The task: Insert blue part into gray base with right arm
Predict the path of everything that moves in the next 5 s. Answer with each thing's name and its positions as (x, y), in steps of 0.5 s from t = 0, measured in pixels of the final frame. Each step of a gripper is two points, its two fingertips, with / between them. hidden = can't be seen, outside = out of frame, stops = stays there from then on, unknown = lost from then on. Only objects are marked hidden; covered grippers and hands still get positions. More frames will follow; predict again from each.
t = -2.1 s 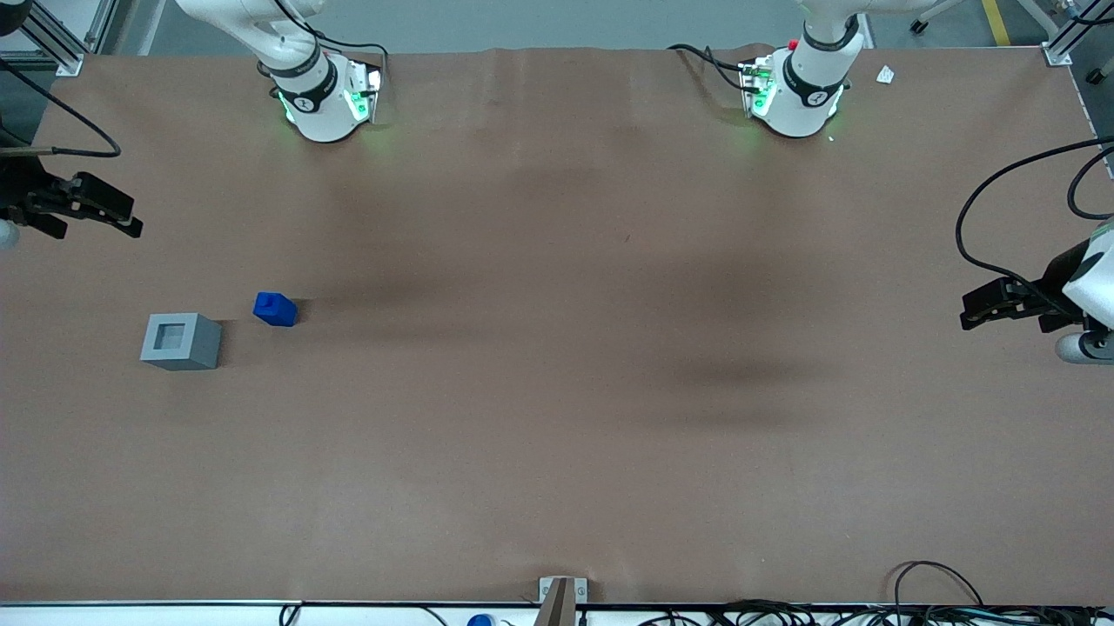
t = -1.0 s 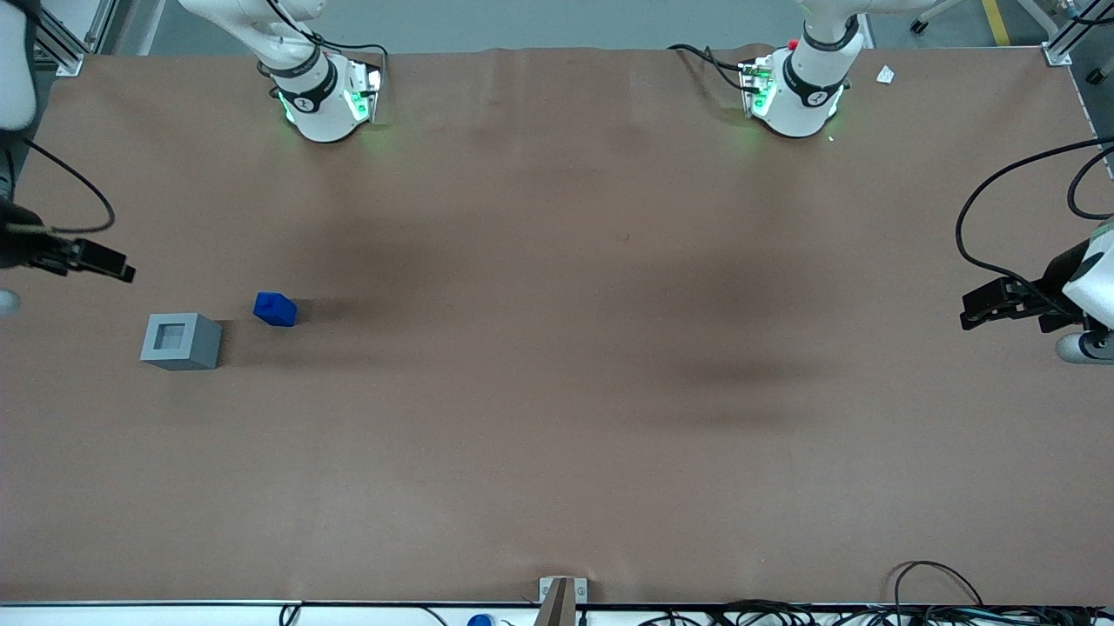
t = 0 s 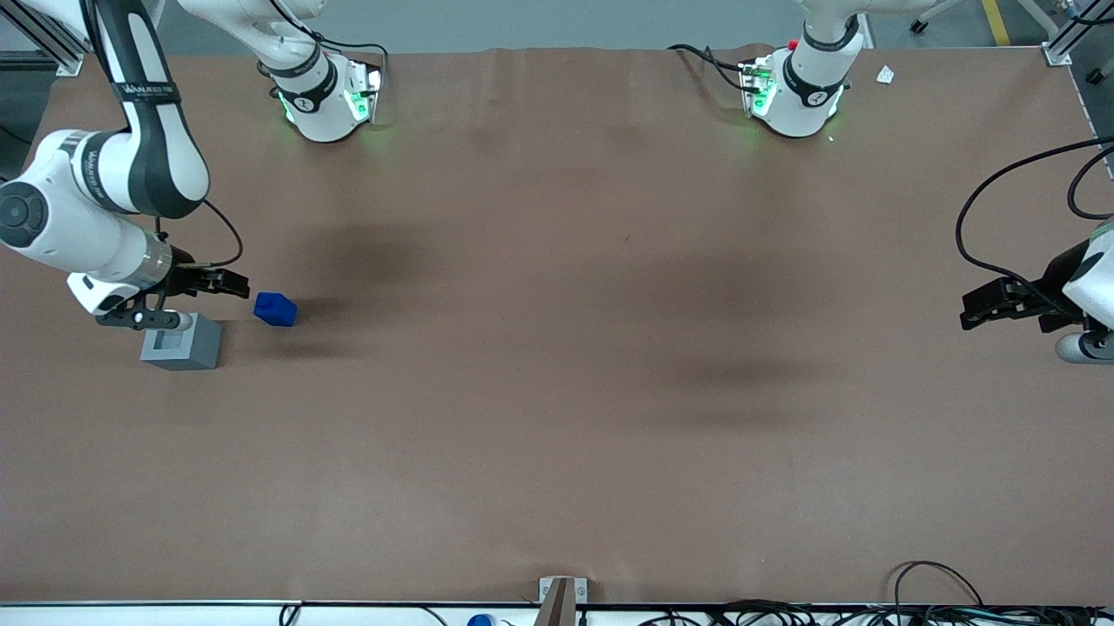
blue part: (275, 309) (275, 309) (275, 309) (275, 310) (274, 310) (274, 311) (268, 312) (252, 315) (205, 334) (164, 348) (148, 357)
left gripper: (249, 287)/(247, 297) (262, 289)/(260, 301) (274, 291)/(272, 304) (284, 292)/(282, 306) (285, 294)/(284, 307) (287, 295)/(285, 307) (282, 297)/(280, 309) (268, 301)/(264, 313) (223, 316)/(219, 329) (185, 327)/(182, 341) (170, 334)/(166, 348)

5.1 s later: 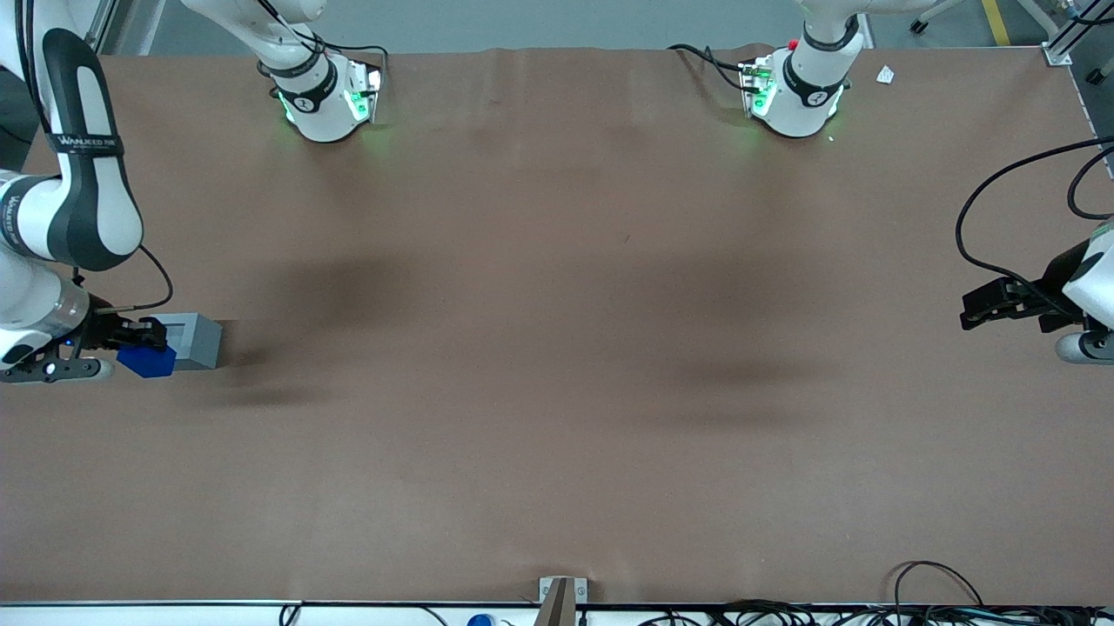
blue part: (144, 358) (141, 363) (140, 361) (143, 354) (146, 345) (149, 336) stops
left gripper: (167, 336)/(164, 349) (162, 343)/(158, 356) (162, 341)/(158, 355) (163, 335)/(160, 348) (165, 326)/(162, 339) (166, 316)/(164, 329) stops

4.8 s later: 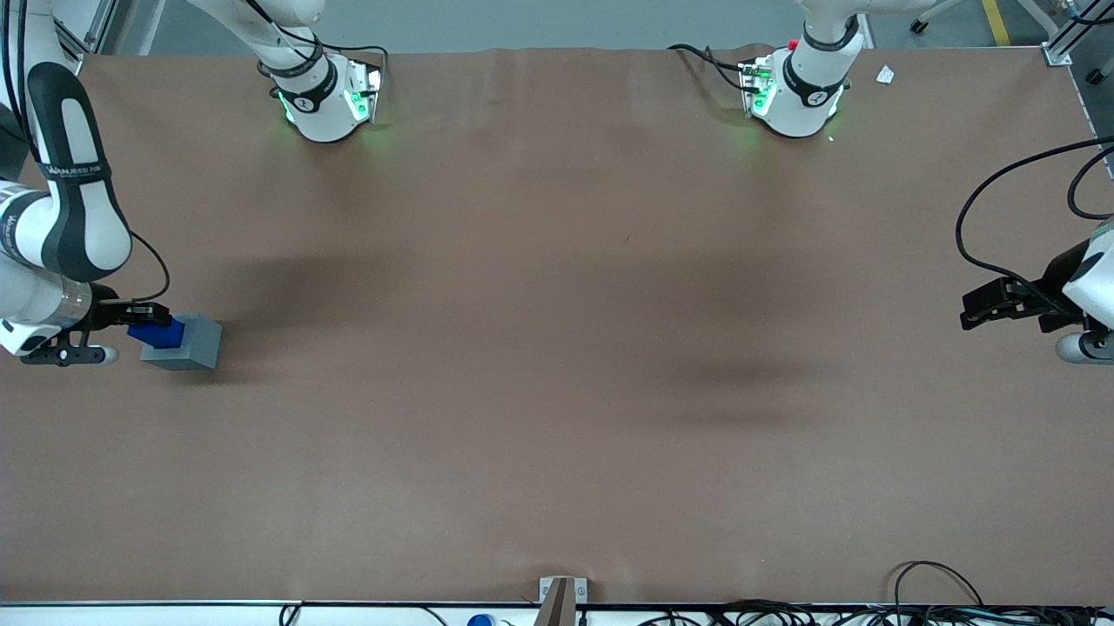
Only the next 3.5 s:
left gripper: (171, 313)/(169, 325) (168, 313)/(167, 325) (166, 313)/(164, 325) (164, 313)/(162, 325) (170, 292)/(167, 306) (170, 262)/(167, 276) (170, 225)/(167, 240) (174, 209)/(171, 224)

